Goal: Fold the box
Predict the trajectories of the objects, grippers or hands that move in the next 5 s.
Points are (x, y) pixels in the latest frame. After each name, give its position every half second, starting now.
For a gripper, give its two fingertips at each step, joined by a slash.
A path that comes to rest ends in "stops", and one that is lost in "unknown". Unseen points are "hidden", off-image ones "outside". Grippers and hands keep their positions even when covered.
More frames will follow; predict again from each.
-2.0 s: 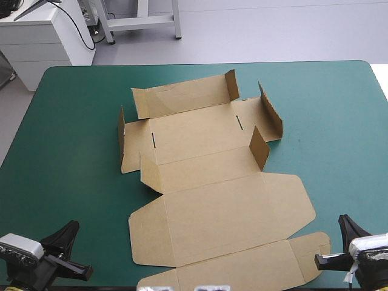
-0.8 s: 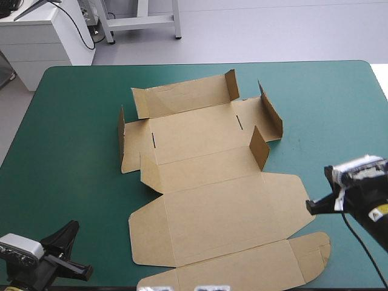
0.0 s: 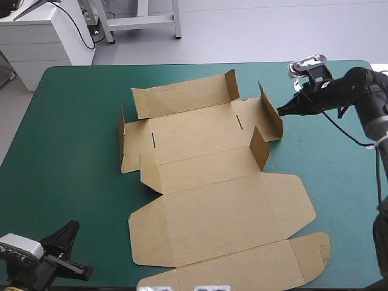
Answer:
brown cardboard box: (217, 184) (217, 184) (217, 184) (217, 184) (217, 187) (212, 199) (203, 190) (198, 181) (201, 198) (196, 199) (194, 196)
right gripper: (284, 112)/(304, 104) (264, 113)/(281, 105) (266, 114)/(275, 110) (269, 112)/(272, 110) (256, 107)/(259, 105) (216, 103)/(218, 100) (180, 96)/(182, 93) (164, 94)/(166, 90) (155, 118)/(157, 113) (147, 126)/(148, 121) (153, 127)/(157, 118)

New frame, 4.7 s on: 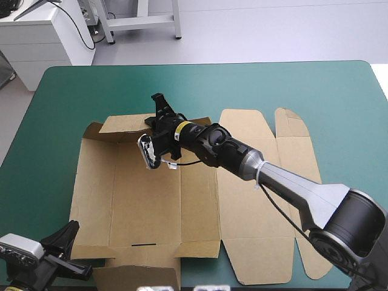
left gripper: (72, 221)/(78, 222) (71, 217)/(76, 218) (69, 212)/(74, 214) (59, 205)/(64, 207) (43, 195)/(52, 198) (50, 190)/(65, 196) (57, 191)/(70, 197) (65, 193)/(72, 200) (73, 195)/(76, 203) (87, 196)/(99, 199) (97, 206)/(106, 210)
right gripper: (145, 126)/(145, 121) (157, 128)/(162, 117) (169, 131)/(179, 112) (200, 140)/(217, 119) (252, 162)/(274, 144) (275, 182)/(298, 166) (281, 188)/(302, 173) (279, 188)/(299, 175) (277, 189)/(296, 176) stops

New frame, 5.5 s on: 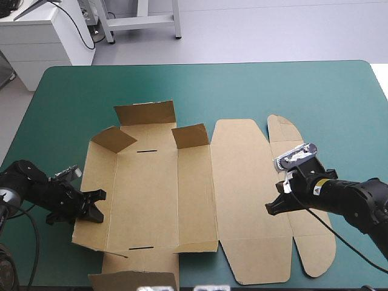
brown cardboard box: (196, 197) (201, 193) (206, 190) (210, 186) (213, 192) (215, 199) stops
left gripper: (99, 218)/(102, 219) (122, 182)/(125, 183) (145, 145)/(147, 148) (167, 109)/(169, 112) (174, 109)/(174, 112) (177, 129)/(177, 132) stops
right gripper: (277, 189)/(296, 176) (277, 189)/(296, 176) (277, 190)/(296, 177) (278, 190)/(296, 178) (278, 189)/(297, 177) (278, 175)/(300, 165) (297, 104)/(319, 98) (291, 101)/(308, 95) (292, 113)/(304, 108) (289, 133)/(292, 125) (281, 150)/(283, 143)

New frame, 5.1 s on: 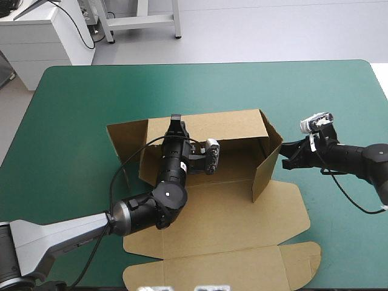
brown cardboard box: (212, 201) (212, 201) (212, 201) (213, 200) (213, 199) (213, 199) (222, 188) (221, 187) (221, 187) (220, 187) (233, 193)
left gripper: (176, 129)/(176, 132) (176, 129)/(176, 132) (176, 129)/(176, 132) (176, 129)/(176, 132) (176, 129)/(176, 132) (179, 123)/(178, 143) (195, 133)/(193, 160) (188, 140)/(186, 168) (147, 113)/(159, 140) (72, 104)/(92, 129) (65, 118)/(81, 138)
right gripper: (279, 153)/(281, 146) (269, 157)/(280, 144) (259, 161)/(280, 141) (251, 159)/(270, 139) (242, 157)/(261, 137) (242, 157)/(261, 136) (246, 129)/(261, 118) (246, 126)/(256, 117) (246, 126)/(256, 117) (247, 126)/(254, 119) (254, 123)/(259, 118)

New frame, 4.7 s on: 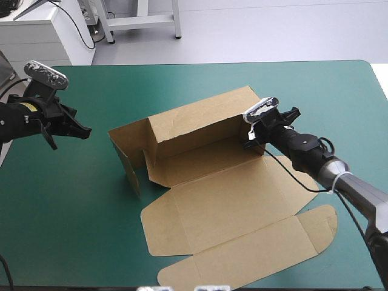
brown cardboard box: (219, 189) (239, 195) (233, 181) (233, 184) (233, 187) (233, 189) (233, 189) (233, 188) (241, 178) (245, 169) (234, 162)
left gripper: (67, 109)/(83, 133) (65, 121)/(80, 141) (65, 122)/(79, 141) (66, 123)/(81, 142) (68, 123)/(82, 142) (69, 124)/(83, 143) (70, 126)/(83, 144) (70, 125)/(83, 144) (75, 125)/(88, 139) (84, 124)/(95, 135) (106, 123)/(110, 131)
right gripper: (248, 126)/(253, 121) (257, 121)/(261, 117) (273, 104)/(278, 101) (270, 109)/(277, 106) (268, 114)/(277, 110) (266, 120)/(276, 115) (263, 131)/(285, 127) (268, 141)/(281, 137) (280, 125)/(289, 121) (288, 110)/(294, 108) (285, 103)/(290, 101)

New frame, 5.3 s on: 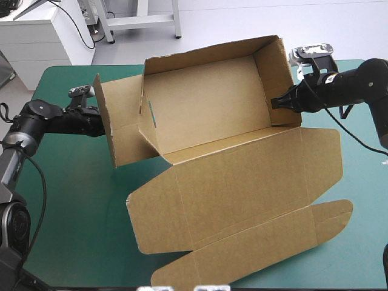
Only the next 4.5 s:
brown cardboard box: (227, 158) (227, 151) (239, 152) (248, 155) (247, 153) (247, 151) stops
left gripper: (119, 123)/(121, 129) (136, 113)/(136, 118) (148, 106)/(149, 110) (151, 104)/(151, 109) (154, 99)/(154, 104) (164, 100)/(165, 105) (163, 102)/(165, 108) (158, 106)/(163, 110) (169, 115)/(175, 117) (167, 114)/(172, 115)
right gripper: (283, 99)/(288, 97) (282, 96)/(287, 94) (284, 96)/(289, 94) (288, 98)/(293, 96) (285, 96)/(290, 94) (278, 91)/(283, 88) (268, 86)/(274, 83) (263, 85)/(269, 82) stops

